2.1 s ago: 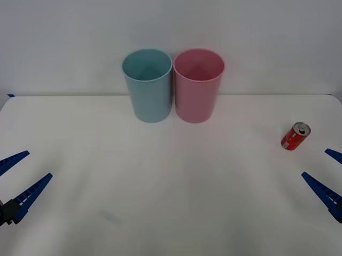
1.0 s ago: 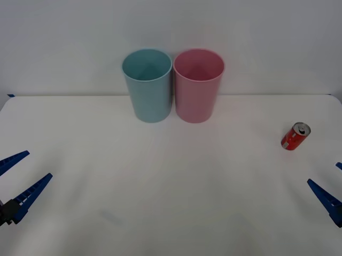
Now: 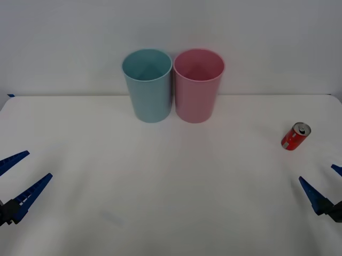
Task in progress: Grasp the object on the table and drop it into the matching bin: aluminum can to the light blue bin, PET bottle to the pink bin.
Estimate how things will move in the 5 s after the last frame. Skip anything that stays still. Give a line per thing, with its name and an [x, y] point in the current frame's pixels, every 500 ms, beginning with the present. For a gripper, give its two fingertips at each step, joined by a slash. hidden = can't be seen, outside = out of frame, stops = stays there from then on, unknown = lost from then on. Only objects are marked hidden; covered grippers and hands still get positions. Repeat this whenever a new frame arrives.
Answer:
red aluminum can: [296, 137] [296, 137] [296, 137] [296, 137] [296, 137] [295, 136] [291, 135] [292, 138] [292, 141] [291, 140] [288, 131]
robot's right gripper: [304, 179]/[333, 168] [293, 167]/[321, 158] [284, 157]/[312, 151] [281, 146]/[308, 142] [275, 137]/[302, 134] [275, 136]/[298, 134] [285, 134]/[287, 134] [285, 134]/[288, 133] [284, 139]/[286, 139] [281, 139]/[282, 138] [275, 128]/[276, 127]

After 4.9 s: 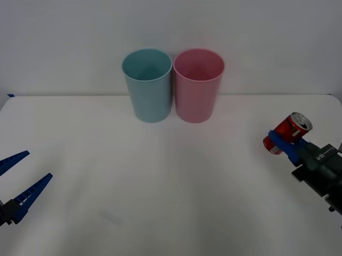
red aluminum can: [288, 133] [282, 115] [263, 95] [237, 71] [212, 53] [185, 41] [159, 29] hidden hidden hidden hidden
robot's right gripper: [275, 130]/[277, 129] [269, 113]/[271, 112] [247, 94]/[249, 92] [223, 71]/[224, 70] [200, 48]/[201, 47] [176, 32]/[178, 31] [150, 30]/[152, 29] [143, 30]/[145, 29] [134, 33]/[148, 28] [127, 36]/[157, 26] [141, 33]/[169, 23]

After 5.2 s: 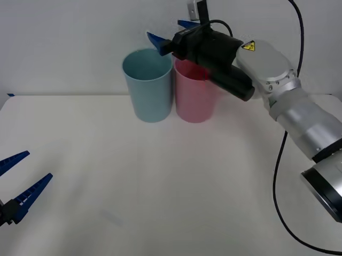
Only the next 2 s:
robot's right gripper: [152, 35]/[178, 24] [190, 39]/[215, 27] [236, 63]/[259, 48] [276, 102]/[301, 85] [303, 144]/[325, 124]

